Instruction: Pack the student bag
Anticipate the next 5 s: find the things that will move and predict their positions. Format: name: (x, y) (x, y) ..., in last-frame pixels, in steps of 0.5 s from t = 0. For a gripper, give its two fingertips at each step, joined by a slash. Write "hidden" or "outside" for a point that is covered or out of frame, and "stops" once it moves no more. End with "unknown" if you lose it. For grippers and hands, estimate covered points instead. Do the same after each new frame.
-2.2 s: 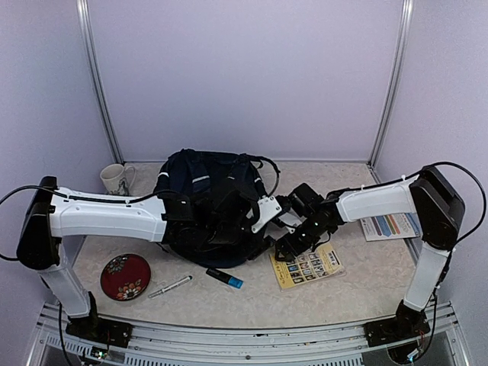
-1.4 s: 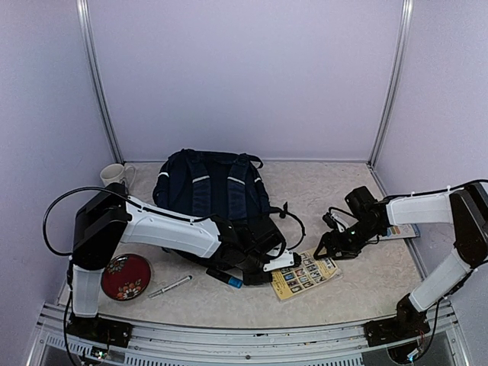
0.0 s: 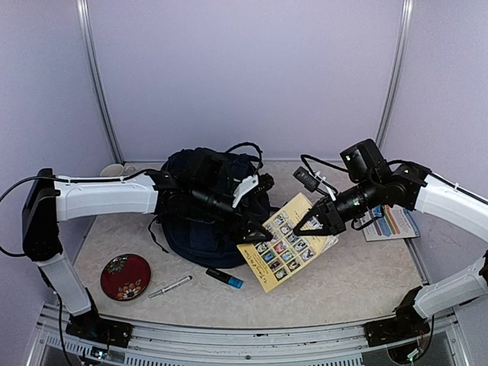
navy backpack: (211, 206) (211, 206) (211, 206) (211, 206) (211, 206) (211, 206) (211, 204) (215, 203) (224, 195) (240, 197) (249, 201)
yellow book: (287, 242) (285, 235) (281, 226) (281, 235) (294, 231) (328, 206) (324, 212) (309, 223) (274, 229) (265, 195) (268, 190)
robot's left gripper: (268, 218)/(271, 238) (272, 240)/(272, 241) (262, 233)/(263, 235) (263, 242)/(263, 243) (263, 238)/(264, 251) (225, 234)/(234, 265) (217, 239)/(218, 247) (227, 173)/(229, 176) (244, 137)/(247, 141) (259, 141)/(263, 144) (272, 165)/(276, 168)
robot's right gripper: (295, 231)/(295, 231) (301, 223)/(301, 223) (338, 178)/(351, 165) (300, 226)/(301, 213) (304, 223)/(304, 222) (344, 194)/(345, 194) (341, 199)/(341, 199) (331, 210)/(331, 210) (293, 204)/(293, 204) (290, 186)/(290, 187) (300, 170)/(300, 171)

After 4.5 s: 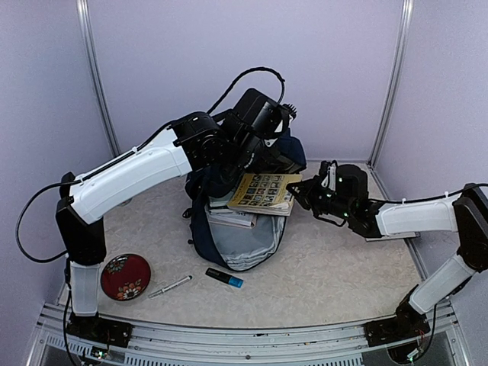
navy backpack: (241, 197) (249, 201) (254, 203) (252, 200) (249, 197) (250, 196) (265, 204) (281, 211) (282, 213) (272, 208) (268, 206)
yellow book: (265, 193) (268, 190) (272, 189) (274, 195) (280, 205) (293, 202) (298, 196) (303, 189) (295, 196) (280, 200) (277, 200)
robot's left gripper: (259, 141)/(263, 144) (272, 165)/(276, 168) (282, 163)/(285, 165) (269, 155)/(272, 156) (261, 144)/(265, 146) (262, 146)/(265, 148) (277, 160)/(280, 162) (292, 165)/(295, 167) (295, 165)/(298, 167) (276, 152)/(279, 153) (262, 147)/(265, 148)
robot's right gripper: (290, 186)/(290, 187) (300, 170)/(300, 171) (279, 179)/(280, 181) (272, 192)/(276, 197) (283, 218)/(283, 219) (308, 205)/(308, 206) (321, 199)/(321, 199) (311, 181)/(312, 181) (294, 192)/(294, 193) (268, 207)/(287, 219) (315, 182)/(338, 193)

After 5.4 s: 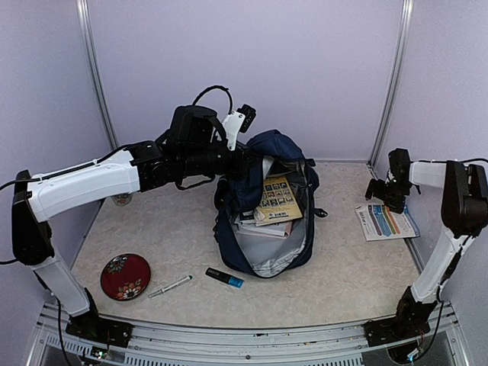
navy backpack: (265, 204) (266, 206) (265, 207) (262, 207) (256, 204) (245, 210) (233, 216) stops
yellow book: (275, 201) (275, 202) (275, 202) (272, 201) (265, 200) hidden hidden hidden hidden hidden hidden
white book with colored stripes: (387, 223) (387, 223) (378, 226) (359, 224) (357, 223) (340, 221) (323, 219) (317, 222) (304, 253) (297, 261) (293, 259)
robot's left gripper: (255, 155)/(259, 157) (257, 158)/(260, 160) (253, 158)/(256, 160) (243, 159)/(246, 160) (226, 158)/(229, 160) (187, 150)/(212, 159) (200, 145)/(222, 169) (245, 227)/(257, 249) (252, 266)/(258, 283) (248, 269)/(254, 283) (248, 270)/(253, 283)
robot's right gripper: (368, 198)/(390, 209) (371, 204)/(389, 208) (350, 217)/(365, 219) (342, 219)/(363, 228) (359, 220)/(378, 228) (324, 229)/(339, 228) (320, 205)/(342, 205) (314, 197)/(329, 196) (316, 236)/(329, 238) (321, 243)/(336, 245) (305, 240)/(315, 243)

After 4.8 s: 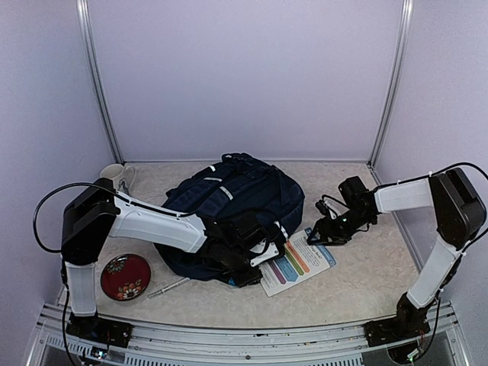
navy backpack: (231, 217) (230, 215) (227, 214) (226, 213) (226, 213) (226, 213) (226, 213) (226, 213) (224, 214) (222, 213) (228, 207)
white book with colored stripes: (295, 261) (288, 256) (284, 262) (290, 275) (301, 269) (300, 263) (300, 262) (306, 256) (323, 222) (308, 221) (308, 187)
robot's left gripper: (251, 269)/(257, 282) (245, 269)/(251, 283) (243, 266)/(251, 286) (269, 232)/(273, 252) (279, 257)/(279, 258) (276, 256)/(277, 257) (278, 256)/(278, 257) (275, 246)/(277, 260) (221, 179)/(245, 203) (154, 184)/(173, 183) (204, 236)/(220, 245)
robot's right gripper: (307, 243)/(319, 245) (302, 225)/(306, 227) (303, 230)/(304, 230) (305, 237)/(306, 237) (304, 235)/(305, 235) (303, 228)/(313, 210) (298, 238)/(305, 213) (304, 236)/(304, 236) (336, 196)/(336, 195) (312, 205)/(313, 205) (312, 158)/(313, 158)

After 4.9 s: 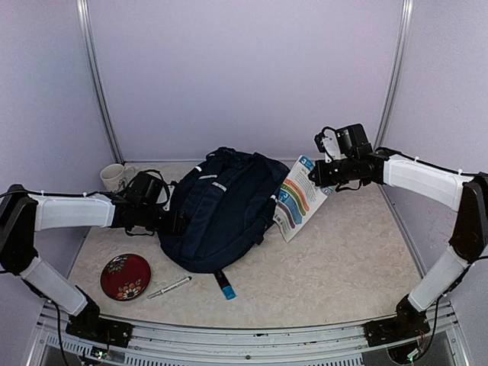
navy backpack: (221, 210) (244, 200) (244, 199) (246, 194) (243, 193) (242, 192) stops
yellow book: hidden hidden hidden (272, 207) (263, 201) (258, 197) hidden hidden hidden hidden hidden
white book with colored stripes: (301, 197) (326, 164) (341, 178) (338, 188) (317, 189) (298, 192) (281, 190) (263, 189) (249, 185) (244, 183) (241, 182)
black highlighter with blue cap: (223, 284) (236, 286) stops
robot's left gripper: (175, 224)/(191, 226) (248, 215)/(269, 246) (259, 228)/(267, 244) (260, 195)/(262, 197) (256, 165)/(259, 167) (259, 167)/(262, 169) (260, 169)/(263, 171) (246, 163)/(249, 165) (246, 164)/(248, 166) (249, 168)/(251, 170) (244, 165)/(246, 167)
robot's right gripper: (312, 176)/(312, 176) (334, 146)/(334, 146) (356, 162)/(357, 162) (353, 170)/(353, 170) (332, 204)/(333, 204) (325, 184)/(325, 185) (283, 178)/(283, 179) (257, 184)/(267, 199) (261, 199)/(261, 199) (243, 192)/(249, 199) (271, 191)/(296, 199)

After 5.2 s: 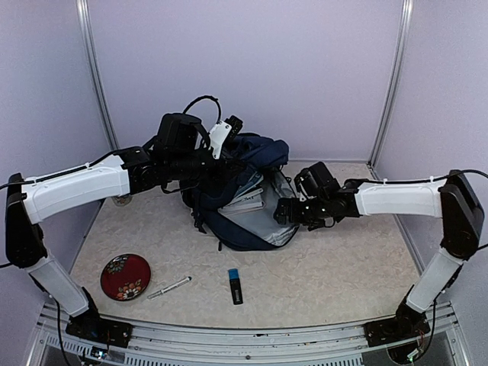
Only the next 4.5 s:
navy backpack: (239, 191) (237, 188) (258, 156) (277, 161) (288, 161) (292, 157) (288, 158) (279, 157) (285, 157) (291, 156)
white book with colored stripes: (241, 181) (239, 179) (255, 150) hidden (283, 162) (286, 161) (284, 162) hidden hidden hidden
robot's left gripper: (242, 164)/(244, 166) (238, 159)/(241, 161) (238, 127)/(241, 129) (254, 136)/(257, 139) (255, 122)/(258, 123) (250, 116)/(253, 116) (252, 116)/(255, 117) (234, 103)/(257, 105) (227, 154)/(250, 176) (267, 193)/(280, 213)
robot's right gripper: (276, 215)/(304, 218) (285, 216)/(286, 217) (298, 124)/(298, 125) (307, 105)/(308, 105) (310, 93)/(332, 97) (346, 105)/(368, 103) (317, 167)/(332, 162) (311, 149)/(312, 149) (307, 136)/(307, 136) (306, 141)/(306, 141)

